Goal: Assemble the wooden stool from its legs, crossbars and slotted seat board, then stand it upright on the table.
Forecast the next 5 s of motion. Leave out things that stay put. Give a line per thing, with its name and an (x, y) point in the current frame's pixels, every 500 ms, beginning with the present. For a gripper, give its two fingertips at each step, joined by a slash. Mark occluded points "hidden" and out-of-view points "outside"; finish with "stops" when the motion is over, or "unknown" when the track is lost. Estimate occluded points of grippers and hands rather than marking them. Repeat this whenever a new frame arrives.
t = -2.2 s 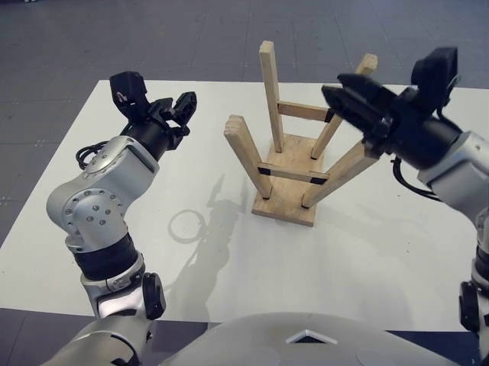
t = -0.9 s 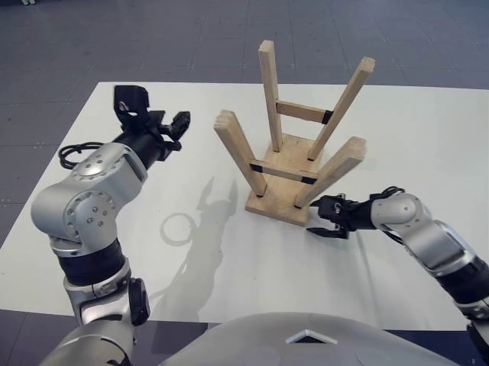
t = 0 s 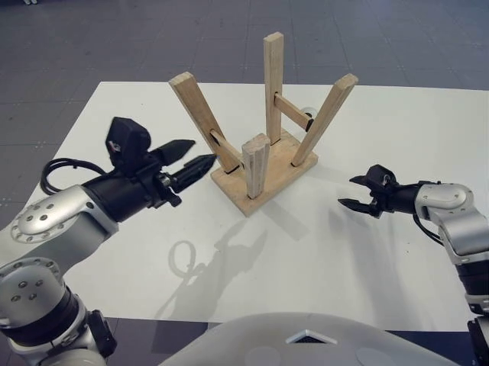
wooden stool: (264, 136) (264, 136) (264, 136) (274, 144) (285, 152) (285, 156) (287, 158) (291, 178) (289, 185) (284, 179) (280, 175)
left gripper: (195, 142)/(216, 156) (237, 149)/(251, 169) (247, 146)/(271, 171) (253, 156)/(275, 177) (258, 166)/(278, 184) (244, 163)/(259, 182) (250, 161)/(257, 178) (251, 157)/(254, 171) (248, 134)/(248, 143) (232, 112)/(233, 115) (207, 100)/(210, 96)
right gripper: (349, 180)/(338, 201) (347, 180)/(335, 200) (344, 178)/(332, 198) (356, 173)/(348, 193) (369, 167)/(364, 188) (365, 142)/(365, 173) (342, 150)/(344, 170) (337, 154)/(343, 165) (332, 134)/(340, 133) (330, 126)/(334, 119) (331, 134)/(332, 125)

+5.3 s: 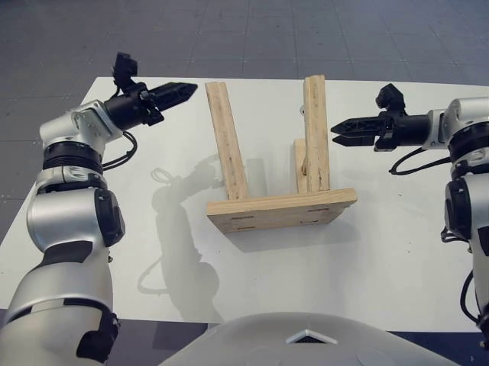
wooden stool: (278, 172) (278, 172) (278, 172) (278, 171) (279, 170) (277, 166) (277, 149) stops
left gripper: (192, 92)/(197, 85) (207, 143)/(211, 150) (222, 194)/(224, 214) (228, 204)/(230, 224) (230, 204)/(235, 220) (229, 187)/(233, 193) (219, 152)/(219, 145) (210, 135)/(211, 107) (171, 100)/(159, 81) (162, 105)/(180, 102) (171, 122)/(196, 123)
right gripper: (332, 140)/(331, 130) (335, 166)/(337, 178) (338, 192)/(343, 226) (334, 199)/(336, 229) (327, 200)/(325, 221) (337, 191)/(336, 198) (346, 160)/(349, 154) (351, 143)/(354, 114) (358, 150)/(369, 123) (363, 126)/(386, 120) (357, 128)/(382, 128)

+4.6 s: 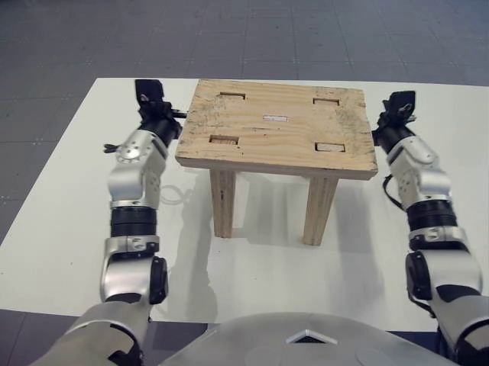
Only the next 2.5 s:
left gripper: (161, 108)/(188, 108) (173, 125)/(199, 127) (170, 123)/(196, 124) (170, 115)/(196, 117) (164, 111)/(190, 111) (172, 111)/(198, 113)
right gripper: (364, 119)/(390, 119) (355, 130)/(380, 130) (354, 129)/(379, 129) (356, 118)/(382, 118) (356, 117)/(383, 117) (360, 120)/(387, 121)

